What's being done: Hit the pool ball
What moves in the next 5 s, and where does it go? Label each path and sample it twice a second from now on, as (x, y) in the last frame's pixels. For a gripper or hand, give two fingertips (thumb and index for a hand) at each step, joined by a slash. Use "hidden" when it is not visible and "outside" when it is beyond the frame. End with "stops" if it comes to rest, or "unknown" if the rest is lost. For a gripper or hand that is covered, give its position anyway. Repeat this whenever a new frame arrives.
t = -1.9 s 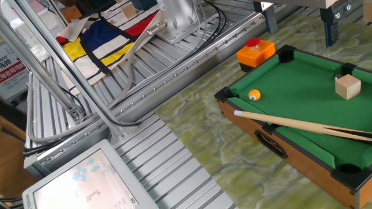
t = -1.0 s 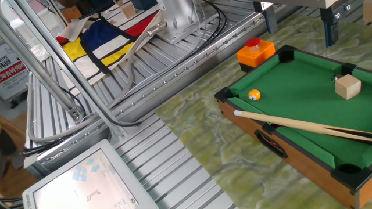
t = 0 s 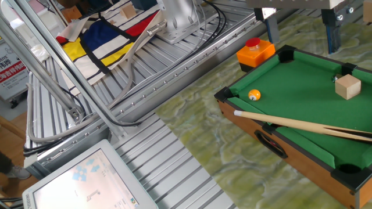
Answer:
robot gripper: (276, 42)/(331, 53) (285, 46)/(326, 52) (293, 49)/(319, 52) (299, 50)/(310, 51) (302, 48)/(308, 48) (303, 45)/(310, 45) (303, 43)/(310, 42) (303, 42)/(310, 40) (305, 40)/(312, 39) (303, 41)/(311, 41) (301, 44)/(308, 44)

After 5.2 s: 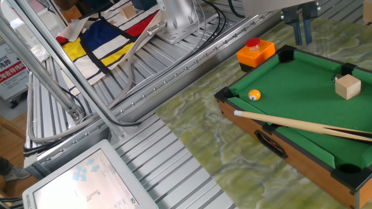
robot gripper: (300, 45)/(307, 45) (289, 51)/(296, 50) (266, 59)/(273, 57) (266, 73)/(274, 72) (294, 87)/(301, 85) (313, 92)/(320, 90) (314, 88)/(321, 85) (321, 87)/(328, 84) (317, 95)/(324, 92) (291, 111)/(298, 108) (280, 130)/(287, 127)
human hand: outside outside outside outside outside outside outside (77, 13)/(81, 16) (82, 11)/(87, 12) (84, 11)/(91, 10) (78, 15)/(85, 11)

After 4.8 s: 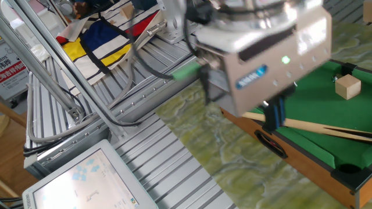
robot gripper: (273, 131)/(280, 127) (291, 130)/(297, 127) (302, 129)/(308, 126) (305, 127)/(311, 123) (308, 124)/(314, 120) (316, 126)/(321, 122) (323, 128)/(328, 124) (326, 132)/(331, 128) (328, 136)/(334, 132) stops

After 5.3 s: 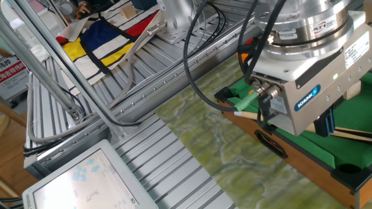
robot gripper: (326, 136)/(331, 132) (326, 136)/(331, 132) (325, 136)/(330, 132) (320, 136)/(326, 132) (319, 136)/(324, 132) (319, 135)/(324, 131) (320, 136)/(325, 132) (320, 134)/(325, 130) (319, 131)/(325, 127) (323, 130)/(328, 126) (327, 128)/(333, 124)
human hand: (79, 16)/(90, 12) (79, 16)/(90, 12) (79, 16)/(90, 12) (79, 16)/(90, 12) (79, 16)/(90, 12) (79, 16)/(90, 12) (79, 16)/(90, 12) (79, 16)/(89, 12) (79, 16)/(89, 12) (78, 17)/(86, 13) (76, 18)/(80, 15)

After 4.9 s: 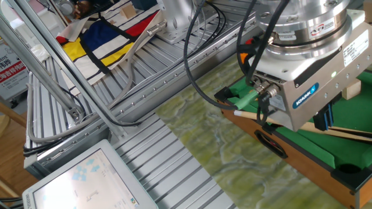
small wooden block: (128, 11) (128, 11) (128, 11) (128, 11) (128, 11) (128, 11) (128, 11) (128, 11) (124, 13) (117, 15) hidden
robot gripper: (325, 131)/(331, 127) (335, 120)/(341, 116) (339, 117)/(345, 113) (339, 124)/(344, 120) (336, 136)/(342, 132) (331, 141)/(337, 138) (332, 145)/(338, 141) (329, 147)/(343, 134) (336, 146)/(350, 130) (346, 141)/(359, 126) (349, 140)/(360, 127)
human hand: (76, 17)/(80, 15) (76, 18)/(80, 17) (78, 17)/(83, 15) (86, 14)/(91, 12) (96, 12)/(102, 10) (110, 15)/(119, 15) outside (110, 5)/(118, 2) (111, 11)/(119, 7) (107, 21)/(116, 17) (89, 28)/(96, 23)

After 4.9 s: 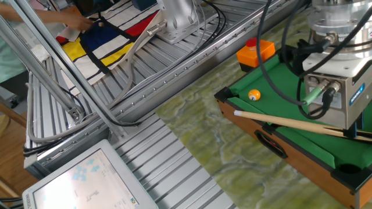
robot gripper: (351, 138)/(362, 127) (339, 145)/(352, 129) (345, 152)/(358, 136) (350, 154)/(362, 139) (349, 153)/(362, 138) (356, 150)/(361, 145) (355, 150)/(360, 145) (348, 149)/(353, 144) (340, 149)/(345, 143) (341, 147)/(346, 142) (346, 142)/(351, 137)
human hand: (87, 28)/(94, 23) (96, 28)/(105, 22) (105, 21)/(113, 16) (124, 12)/(131, 9) (122, 3)/(130, 1) (126, 3)/(134, 1) (102, 17)/(110, 10) outside outside (8, 85)/(13, 81) outside

